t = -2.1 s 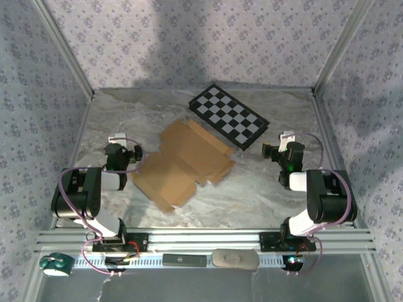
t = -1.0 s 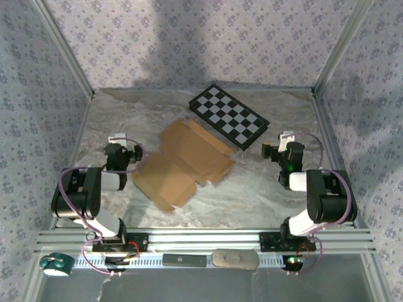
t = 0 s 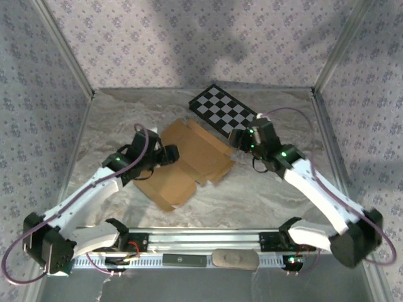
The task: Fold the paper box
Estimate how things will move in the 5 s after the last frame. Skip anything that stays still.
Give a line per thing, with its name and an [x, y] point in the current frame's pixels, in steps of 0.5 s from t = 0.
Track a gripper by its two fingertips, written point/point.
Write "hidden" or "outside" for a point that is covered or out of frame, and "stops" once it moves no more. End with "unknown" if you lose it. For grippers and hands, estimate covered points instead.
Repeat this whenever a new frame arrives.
brown cardboard box: [182, 164] [182, 164] [182, 165] [183, 167] [195, 164] [208, 159] [209, 159] [208, 161] [208, 164] [208, 167] [209, 167]
robot's left gripper: [160, 156]/[175, 151] [164, 176]/[177, 173] [161, 175]/[174, 171] [152, 172]/[163, 166] [142, 143]/[153, 137] [161, 139]/[170, 138] [168, 138]/[177, 137] [180, 135]/[180, 135] [174, 143]/[174, 143] stops
robot's right gripper: [235, 135]/[251, 140] [231, 149]/[240, 153] [224, 146]/[231, 149] [219, 138]/[219, 138] [229, 139]/[229, 139] [240, 126]/[240, 126] [240, 127]/[241, 126] [240, 128]/[240, 128] [236, 130]/[245, 127] [237, 138]/[250, 144] [209, 126]/[227, 121]

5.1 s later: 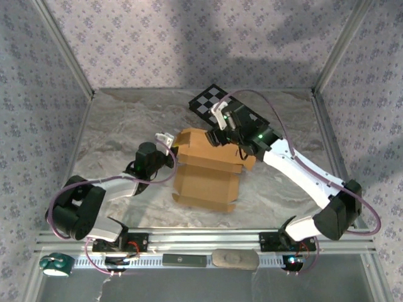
brown cardboard box: [210, 167] [210, 167] [210, 167] [209, 166] [210, 164] [207, 166] [210, 163] [211, 161] [213, 160] stops
robot's left gripper: [177, 144]/[177, 144] [177, 144]/[177, 144] [177, 144]/[177, 144] [177, 140]/[177, 140] [179, 138]/[179, 138] [179, 139]/[179, 139] [162, 133]/[167, 134] [154, 121]/[160, 119] [169, 125]/[173, 122] [178, 128]/[182, 124] [182, 129]/[185, 125]
robot's right gripper: [210, 132]/[227, 122] [214, 141]/[220, 127] [210, 134]/[212, 129] [215, 141]/[220, 129] [214, 138]/[217, 132] [213, 140]/[214, 138] [214, 140]/[214, 139] [217, 138]/[218, 137] [217, 138]/[217, 136] [215, 138]/[218, 131] [214, 134]/[217, 128]

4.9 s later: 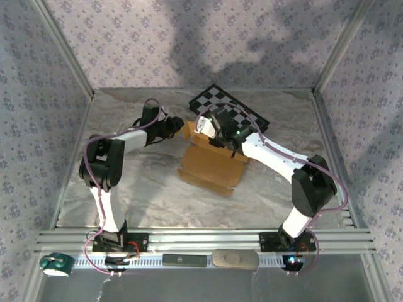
brown cardboard box: [215, 159] [215, 159] [215, 159] [213, 159] [213, 159] [211, 163] [208, 168] [208, 168] [210, 163] [213, 157] [213, 157]
robot's right gripper: [214, 135]/[217, 127] [214, 133]/[215, 131] [215, 132]/[215, 131] [217, 128]/[217, 127] [218, 127]/[218, 126] [217, 128]/[217, 127] [218, 126]/[218, 126] [218, 138]/[218, 137] [218, 129]/[218, 128] [219, 123]/[219, 122] [220, 126]/[220, 126]

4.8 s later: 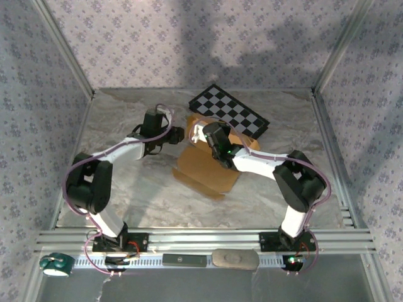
brown cardboard box: [213, 156] [213, 158] [213, 159] [212, 158] [211, 158] [210, 158] [213, 157] [216, 157] [216, 159] [219, 162] [219, 162]
robot's left gripper: [176, 132]/[183, 133] [183, 129]/[190, 131] [190, 128]/[190, 128] [186, 131]/[186, 131] [182, 133]/[182, 133] [182, 135]/[182, 135] [182, 135]/[182, 135] [182, 136]/[182, 136] [180, 137]/[182, 137] [168, 134]/[169, 133] [183, 130]/[187, 128]
robot's right gripper: [219, 125]/[220, 125] [220, 126]/[220, 126] [219, 127]/[219, 127] [211, 141]/[216, 131] [217, 149]/[232, 152] [216, 140]/[222, 154] [215, 122]/[216, 135] [220, 123]/[221, 131] [219, 126]/[219, 127] [221, 129]/[222, 129] [222, 130]/[222, 131]

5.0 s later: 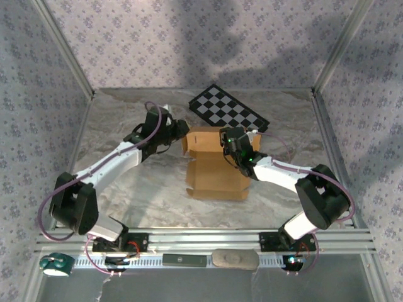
robot's left gripper: [183, 130]/[187, 128] [189, 127]/[194, 124] [191, 131]/[196, 128] [196, 130]/[198, 129] [188, 136]/[194, 132] [181, 163]/[181, 163] [185, 161]/[185, 161] [186, 156]/[188, 155] [184, 155]/[190, 152] [183, 155]/[191, 151] [162, 138]/[163, 137]

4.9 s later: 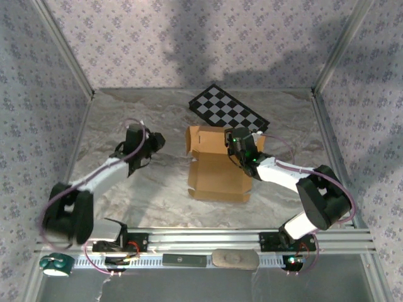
robot's left gripper: [159, 141]/[163, 138] [184, 141]/[185, 140] [187, 147]/[189, 146] [192, 149]/[194, 148] [195, 151]/[198, 150] [195, 149]/[201, 149] [195, 144]/[201, 146] [197, 143]/[204, 146] [198, 143]/[200, 144] [199, 142]/[199, 142] [199, 142]/[203, 144]

